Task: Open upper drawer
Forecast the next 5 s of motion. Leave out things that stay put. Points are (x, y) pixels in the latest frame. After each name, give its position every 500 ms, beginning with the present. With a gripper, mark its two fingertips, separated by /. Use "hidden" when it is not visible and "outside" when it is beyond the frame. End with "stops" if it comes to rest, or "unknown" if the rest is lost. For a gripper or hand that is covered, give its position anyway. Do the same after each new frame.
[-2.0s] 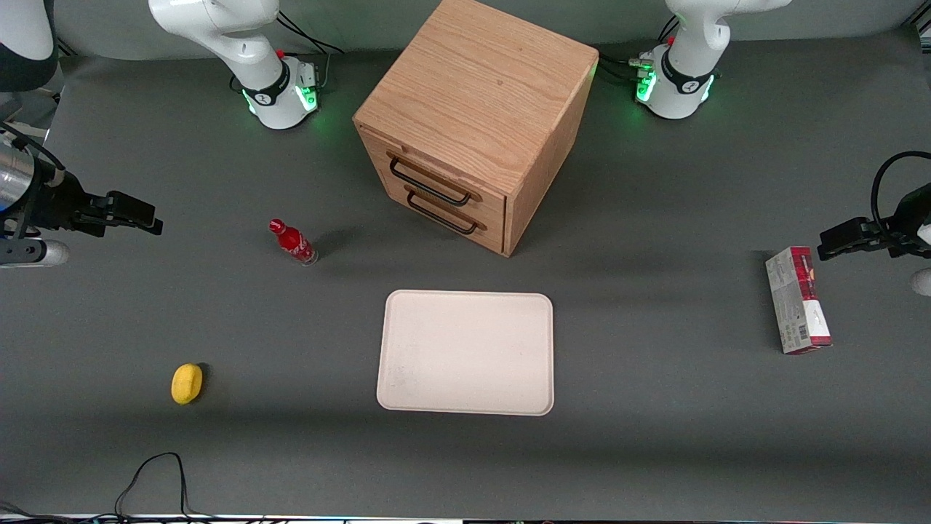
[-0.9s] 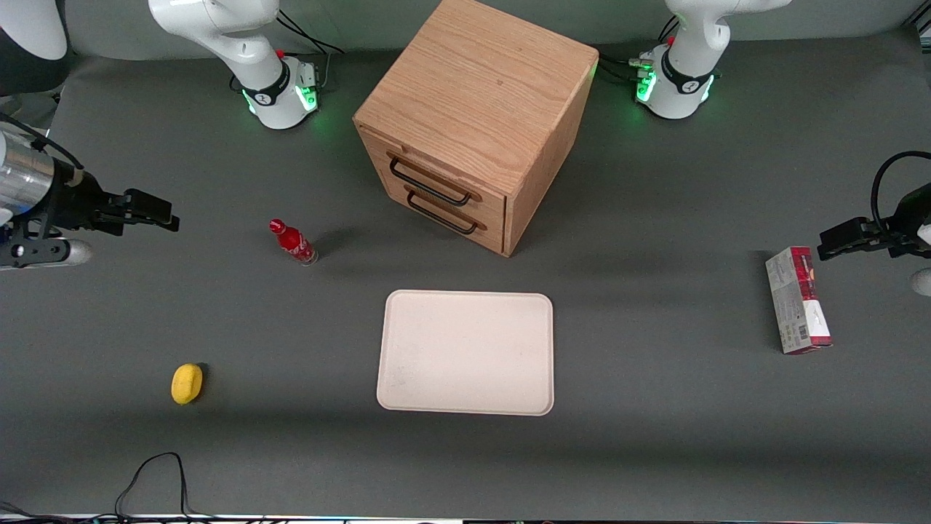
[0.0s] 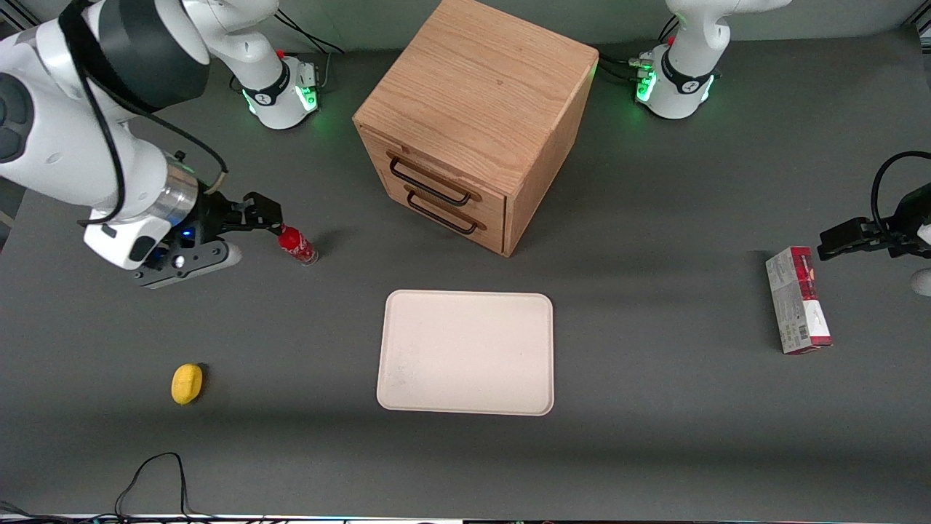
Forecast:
wooden upper drawer with black handle: (467, 128) (467, 128) (467, 128) (467, 128) (467, 128) (467, 128) (467, 128) (467, 128) (464, 133) (458, 141) (452, 151)
gripper: (229, 245)/(281, 229) (285, 253)/(329, 231) (318, 263)/(354, 234) (359, 235)/(388, 198) (390, 215)/(415, 175) (400, 216)/(425, 178) (404, 218)/(429, 181) (408, 223)/(432, 186) (404, 232)/(429, 195) (404, 237)/(429, 201) (400, 254)/(426, 218)

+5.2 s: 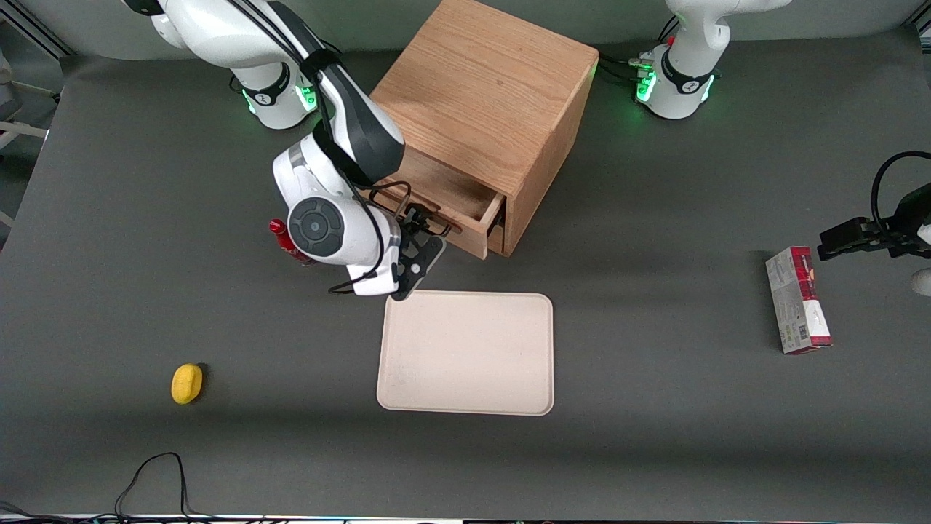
wooden upper drawer with black handle: (449, 154) (441, 167) (433, 179) (427, 189) (418, 201) (411, 212) (405, 221) (400, 227) stops
gripper: (397, 261)/(424, 226) (382, 278)/(410, 244) (369, 287)/(398, 253) (362, 299)/(393, 265) (353, 314)/(384, 281) (342, 326)/(375, 294) (334, 335)/(367, 304) (327, 341)/(361, 310) (323, 342)/(357, 311) (321, 343)/(354, 312) (314, 345)/(348, 313)

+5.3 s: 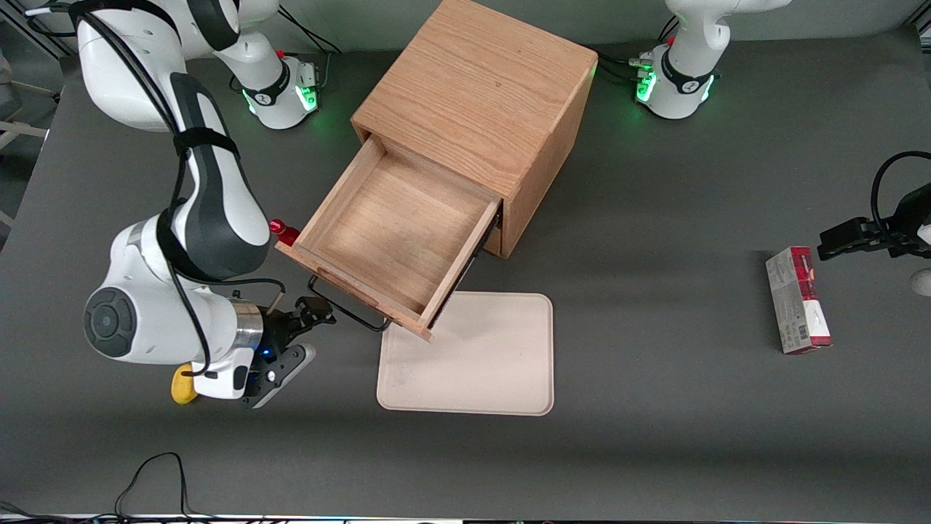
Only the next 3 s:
gripper: (297, 352)/(332, 320) (283, 335)/(319, 300) (235, 283)/(281, 253) (176, 228)/(226, 207) (139, 219)/(188, 202) (125, 222)/(175, 207) (102, 226)/(154, 213)

